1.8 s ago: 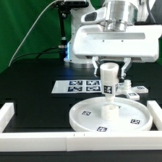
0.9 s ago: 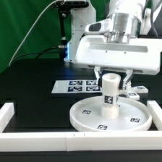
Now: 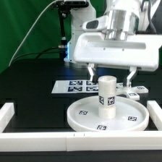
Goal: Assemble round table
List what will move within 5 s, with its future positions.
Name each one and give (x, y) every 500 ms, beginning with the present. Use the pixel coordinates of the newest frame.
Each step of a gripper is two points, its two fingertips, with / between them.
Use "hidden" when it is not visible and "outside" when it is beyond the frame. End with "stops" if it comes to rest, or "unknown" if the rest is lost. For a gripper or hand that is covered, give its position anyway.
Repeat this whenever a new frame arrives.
white round tabletop: (108, 115) (108, 115) (108, 115) (108, 115) (107, 115) (105, 115) (106, 117) (107, 118) stops
gripper: (97, 86)/(123, 89) (93, 76)/(120, 77) (93, 74)/(119, 76) (93, 83)/(117, 87) (97, 85)/(113, 88) (101, 85)/(110, 89) (111, 88)/(112, 92) (111, 88)/(108, 91) (98, 85)/(111, 88) (95, 85)/(117, 88) (93, 87)/(121, 88)

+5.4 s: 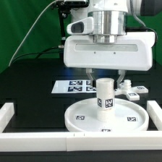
white cylindrical table leg: (105, 96) (106, 97) (106, 97) (105, 97) (105, 97) (105, 97) (101, 97) (102, 98) (104, 98) stops
white round tabletop: (107, 118) (107, 118) (107, 118) (105, 118) (105, 118) (105, 118) (102, 118) (103, 118) (105, 118) stops
gripper: (97, 87)/(115, 88) (98, 88)/(112, 91) (108, 88)/(109, 92) (100, 86)/(106, 92) (94, 85)/(112, 89) (88, 87)/(115, 88) (90, 87)/(108, 88) (95, 86)/(108, 89) (102, 86)/(104, 90) (105, 86)/(103, 91) (96, 86)/(108, 91)

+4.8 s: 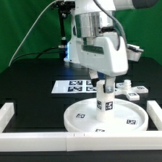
white cylindrical table leg: (106, 98) (106, 98) (106, 98) (106, 98) (108, 98) (111, 98) stops
white round tabletop: (106, 118) (106, 118) (106, 118) (106, 118) (108, 118) (111, 118) stops
gripper: (97, 86)/(106, 92) (93, 87)/(110, 91) (89, 88)/(115, 90) (95, 89)/(123, 91) (101, 89)/(117, 92) (109, 89)/(117, 93) (115, 88)/(112, 92) (111, 87)/(114, 92) (102, 88)/(118, 92) (105, 89)/(133, 90) (101, 89)/(129, 89)

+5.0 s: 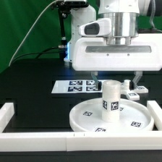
white cylindrical table leg: (111, 98) (109, 98) (106, 98) (109, 98) (107, 97) (106, 98) (104, 98) stops
white round tabletop: (112, 118) (110, 118) (106, 118) (110, 118) (108, 117) (106, 118) (105, 118) stops
gripper: (101, 89)/(129, 89) (92, 91)/(118, 91) (97, 91)/(114, 92) (103, 90)/(118, 93) (107, 90)/(114, 93) (104, 89)/(109, 94) (94, 86)/(112, 89) (92, 88)/(117, 89) (93, 89)/(121, 89) (91, 91)/(118, 89) (95, 90)/(113, 90)

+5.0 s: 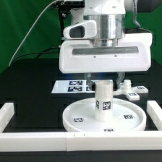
white cylindrical table leg: (104, 98) (104, 98) (104, 98) (105, 98) (109, 98) (111, 98) stops
white round tabletop: (104, 118) (104, 118) (104, 118) (106, 118) (110, 118) (112, 118) stops
gripper: (95, 90)/(113, 90) (95, 91)/(112, 91) (95, 91)/(112, 91) (96, 90)/(114, 91) (103, 89)/(118, 92) (104, 88)/(118, 93) (109, 71)/(130, 75) (115, 69)/(138, 73) (126, 65)/(151, 69) (124, 67)/(151, 68) (125, 69)/(150, 67)

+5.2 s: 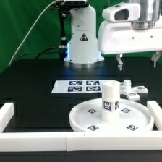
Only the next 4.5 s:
gripper: (125, 69)/(148, 67) (122, 68)/(145, 67) (126, 74)/(147, 72) (118, 74)/(138, 74) (118, 76)/(138, 77) (118, 79)/(138, 82) (116, 75)/(136, 79) (119, 78)/(138, 81) (121, 80)/(140, 81) (119, 83)/(139, 84)

